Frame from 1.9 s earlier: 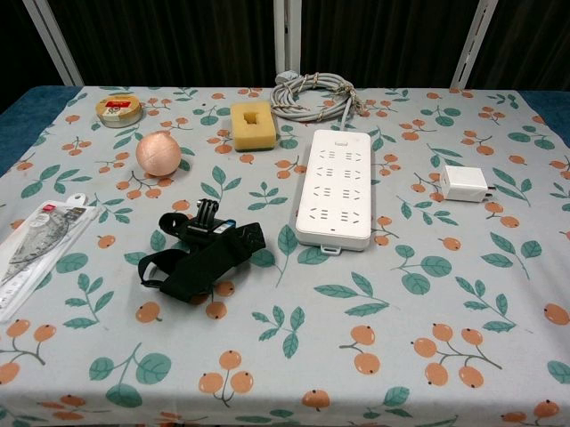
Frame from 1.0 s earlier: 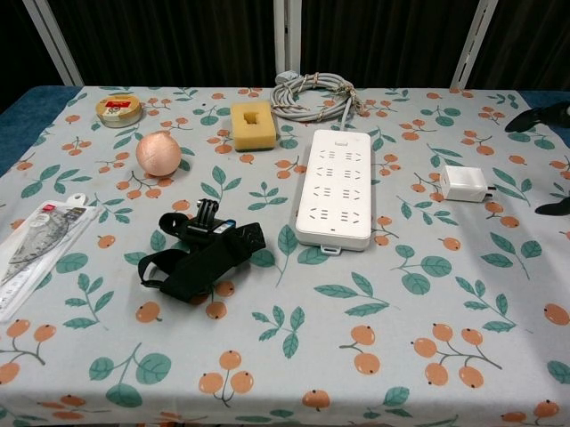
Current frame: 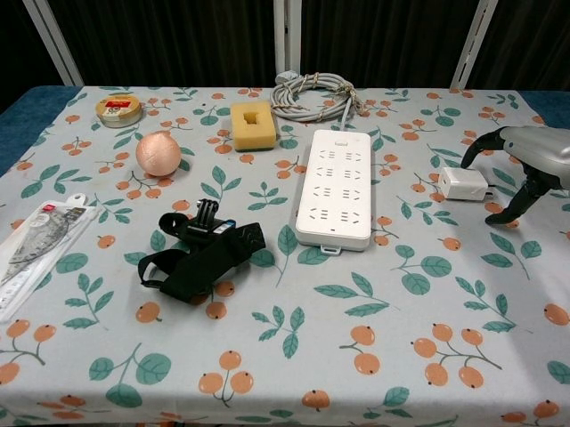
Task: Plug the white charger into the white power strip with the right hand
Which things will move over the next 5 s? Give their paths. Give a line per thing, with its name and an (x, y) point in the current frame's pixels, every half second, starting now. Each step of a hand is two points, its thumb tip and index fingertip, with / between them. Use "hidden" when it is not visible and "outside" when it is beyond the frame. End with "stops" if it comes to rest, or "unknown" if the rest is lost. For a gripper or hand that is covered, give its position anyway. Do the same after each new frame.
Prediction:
white charger: (463, 183) (462, 182) (463, 181) (464, 181) (453, 174) (439, 171) (436, 175) (440, 177) (442, 176) stops
right robot hand: (486, 221)/(463, 167) (472, 202)/(456, 168) (473, 194)/(450, 163) (473, 193)/(446, 167) (455, 185)/(439, 163) (437, 178)/(431, 157) (434, 181)/(431, 159) (443, 184)/(431, 161) (454, 188)/(429, 157) (454, 186)/(426, 162) (447, 182)/(423, 160)

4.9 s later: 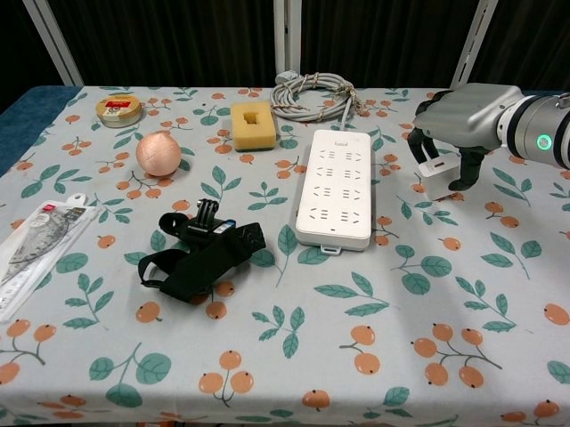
white charger: (442, 176) (438, 155) (402, 137) (364, 135) (348, 143) (341, 150) (341, 154) (340, 156) stops
right robot hand: (449, 187)/(424, 165) (440, 163)/(421, 140) (401, 144)/(390, 118) (363, 141)/(357, 114) (345, 149)/(342, 123) (339, 156)/(336, 129) (339, 161)/(336, 133) (337, 163)/(334, 136) (339, 164)/(331, 137) (353, 166)/(335, 118) (322, 93)/(314, 87)

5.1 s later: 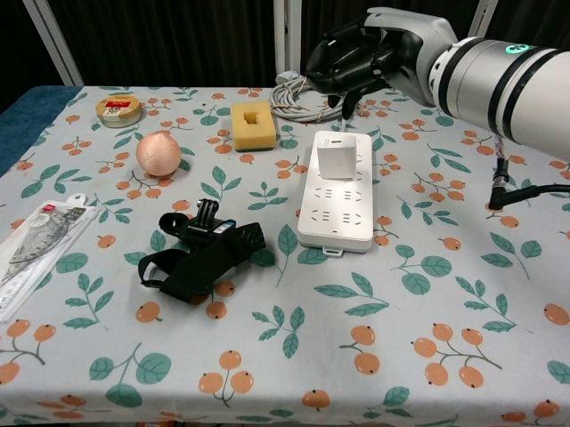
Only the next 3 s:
right robot hand: (313, 75)/(308, 81) (281, 59)/(273, 74) (280, 77)/(274, 93) (290, 85)/(285, 103) (299, 86)/(293, 104) (317, 73)/(310, 93) (368, 28)/(354, 59)

